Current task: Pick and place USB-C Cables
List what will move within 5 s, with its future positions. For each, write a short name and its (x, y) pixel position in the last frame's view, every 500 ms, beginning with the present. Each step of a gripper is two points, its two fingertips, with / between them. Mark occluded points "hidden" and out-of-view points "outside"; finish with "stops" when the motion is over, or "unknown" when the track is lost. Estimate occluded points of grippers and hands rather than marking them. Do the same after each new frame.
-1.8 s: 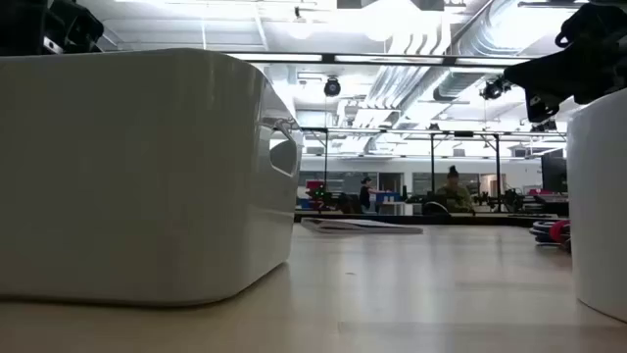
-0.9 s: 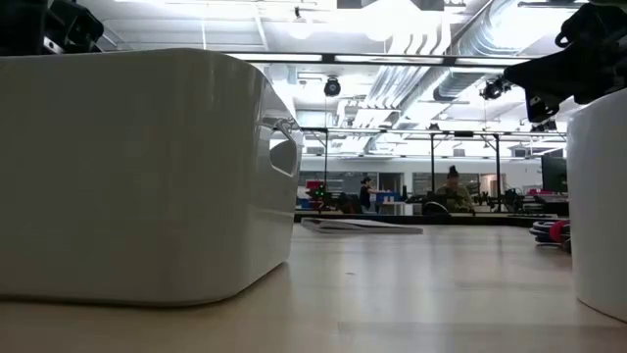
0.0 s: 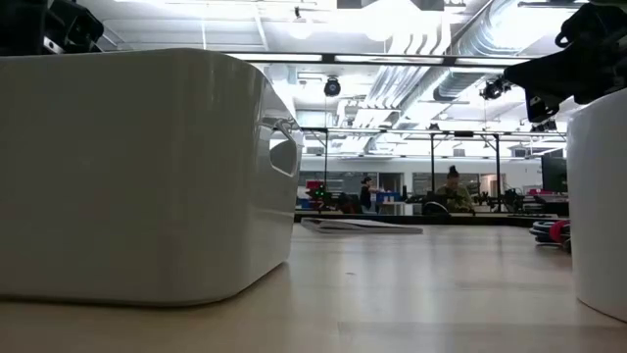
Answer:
robot's left gripper: (162, 72)/(162, 72) (162, 72)/(162, 72) (162, 72)/(162, 72) (162, 72)/(162, 72) (162, 72)/(162, 72) (162, 72)/(162, 72) (163, 61)/(162, 61) outside (60, 16)/outside outside outside

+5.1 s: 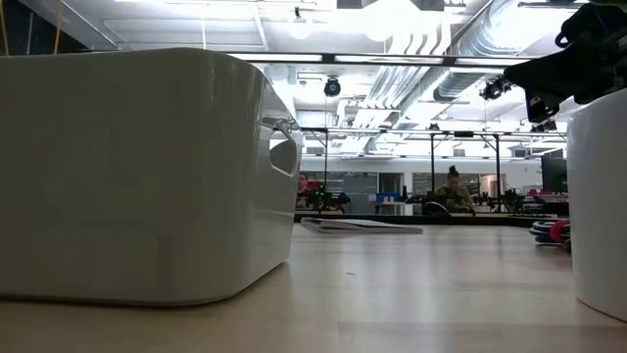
robot's left gripper: outside outside outside outside outside outside (96, 100)/(96, 100) (104, 210)/(102, 209) (126, 217)/(94, 216) (178, 118)/(143, 96) outside

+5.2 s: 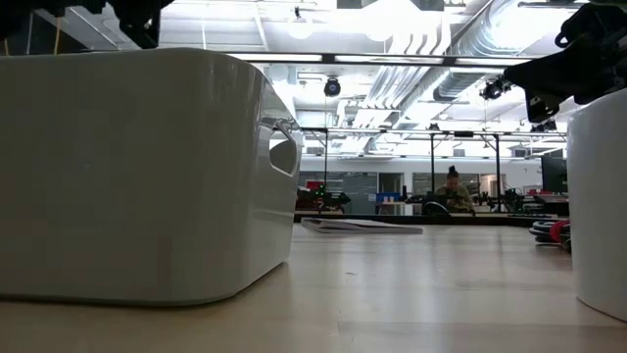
coiled black cable with red strap: (558, 233) (558, 233) (558, 233) (558, 233) (558, 233) (558, 233) (553, 234) (538, 231) (537, 217) (547, 196) (517, 142)
robot's right gripper: (503, 77)/(503, 77) (503, 77)/(503, 77) outside outside (507, 105)/(524, 119) (567, 201)/(595, 201) (543, 229)/(574, 230) (530, 243)/(562, 245) (535, 252)/(557, 252) (577, 238)/(583, 236) (575, 193)/(577, 194)

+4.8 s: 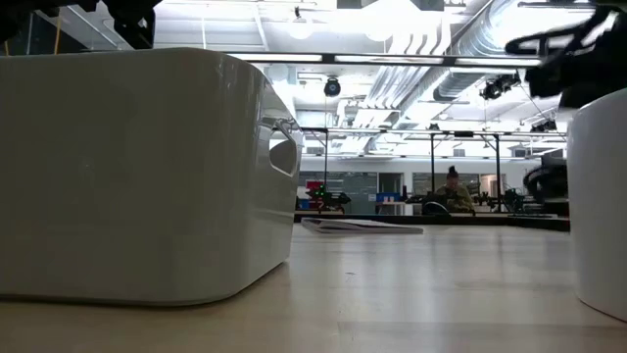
coiled black cable with red strap: (553, 183) (463, 81) (384, 13) (340, 7) (313, 17) (268, 24) (264, 24) (261, 24) (258, 26) (218, 14) (159, 2)
robot's right gripper: (590, 188)/(594, 186) (444, 95)/(444, 102) outside outside (268, 14)/(270, 19) (239, 8)/(241, 14) (238, 2)/(240, 8) (230, 8)/(232, 14) (228, 0)/(233, 17) outside/(266, 17) outside/(328, 7)

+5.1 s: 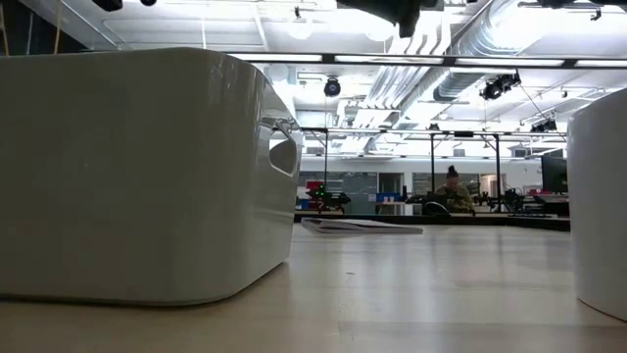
white plastic bin with handle slot: (145, 176) (145, 176) (145, 176) (145, 176) (145, 176) (129, 176) (102, 176) stops
coiled black cable with red strap: (148, 1) (152, 3) (152, 3) (150, 12) (148, 21) hidden hidden hidden hidden hidden hidden
robot's left gripper: outside outside outside outside outside (151, 147)/(150, 147) (132, 165)/(127, 165) (145, 160)/(125, 161) (154, 158)/(119, 159) (146, 89)/(103, 80) outside

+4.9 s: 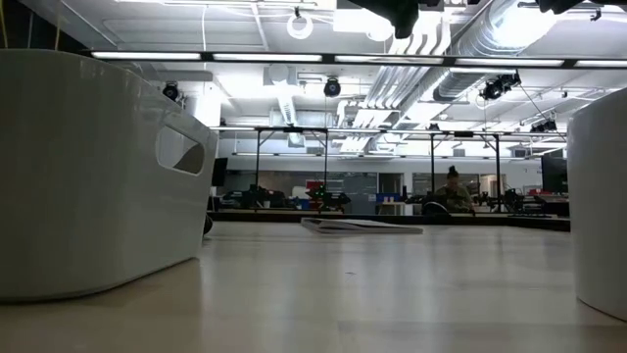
robot's left gripper: outside outside outside outside outside outside (217, 53)/(210, 29) (189, 191)/(192, 195) (180, 204)/(181, 208) (170, 222)/(168, 226) (172, 220)/(171, 225)

